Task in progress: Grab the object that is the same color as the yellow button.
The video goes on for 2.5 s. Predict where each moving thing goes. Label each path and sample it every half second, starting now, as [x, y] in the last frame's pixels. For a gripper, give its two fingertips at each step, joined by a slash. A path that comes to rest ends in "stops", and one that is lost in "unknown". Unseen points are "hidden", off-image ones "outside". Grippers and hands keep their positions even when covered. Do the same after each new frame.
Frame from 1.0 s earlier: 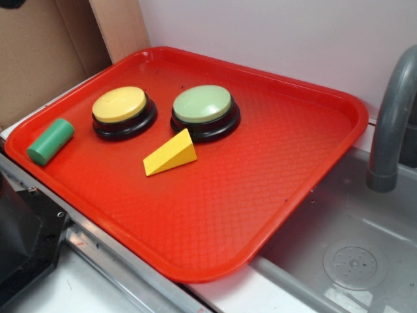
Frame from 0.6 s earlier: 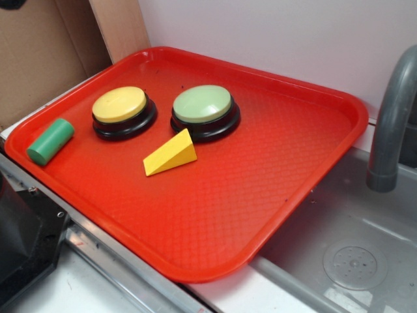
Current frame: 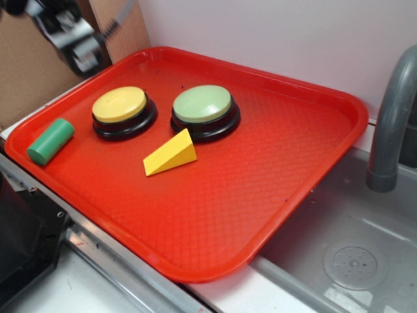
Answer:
yellow wedge block: [172, 155] [172, 155] [172, 156] [171, 158] [161, 154] [138, 143]
robot's right gripper: [63, 39]/[89, 62] [130, 102]/[156, 130] [164, 132]/[189, 159] [177, 146]/[201, 173] [174, 149]/[196, 169] [123, 103]/[154, 119]

